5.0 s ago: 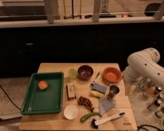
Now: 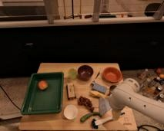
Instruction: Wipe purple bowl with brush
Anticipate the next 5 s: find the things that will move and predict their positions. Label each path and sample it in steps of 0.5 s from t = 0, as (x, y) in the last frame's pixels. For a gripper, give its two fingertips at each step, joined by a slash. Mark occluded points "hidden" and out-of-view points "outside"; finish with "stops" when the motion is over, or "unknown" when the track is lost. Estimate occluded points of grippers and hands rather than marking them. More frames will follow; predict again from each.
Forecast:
white dish brush with black bristles: (108, 120) (108, 120) (108, 120) (108, 120) (108, 120) (108, 120) (108, 119) (108, 119) (108, 118) (109, 116) (111, 113)
robot's right gripper: (115, 119)/(107, 99) (115, 119)/(106, 100) (114, 120)/(105, 100) (114, 120)/(105, 101) (115, 121)/(104, 103) (117, 124)/(105, 106) (119, 126)/(106, 108) (115, 121)/(109, 112) (113, 117)/(112, 115) (114, 116)/(113, 115) (116, 111)/(116, 110)

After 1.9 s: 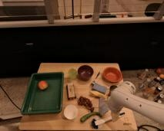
white dish brush with black bristles: (108, 120) (108, 120) (108, 120) (108, 119) (108, 118) (109, 116) (110, 114) (110, 111) (108, 107) (107, 103) (106, 100)
robot's right gripper: (114, 121)/(104, 102) (116, 123)/(104, 105) (118, 125)/(106, 108) (116, 122)/(109, 111) (113, 117)/(112, 115) (113, 117)/(113, 116) (116, 111)/(115, 110) (118, 108)/(117, 107) (119, 105)/(119, 104) (122, 104)/(121, 103) (118, 100)/(117, 99)

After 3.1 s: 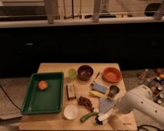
white dish brush with black bristles: (111, 113) (109, 110) (108, 106) (107, 103) (105, 99) (104, 96) (103, 92) (101, 89) (100, 85) (98, 82) (97, 78)
robot's right gripper: (116, 111)/(116, 110) (118, 107)/(117, 106) (120, 105)/(119, 104) (122, 103)/(121, 102) (118, 100)/(117, 99) (113, 96)/(113, 95) (109, 94)/(108, 92) (106, 88)/(105, 87) (104, 84)/(104, 82) (104, 79)/(103, 78) (103, 76)/(103, 75)

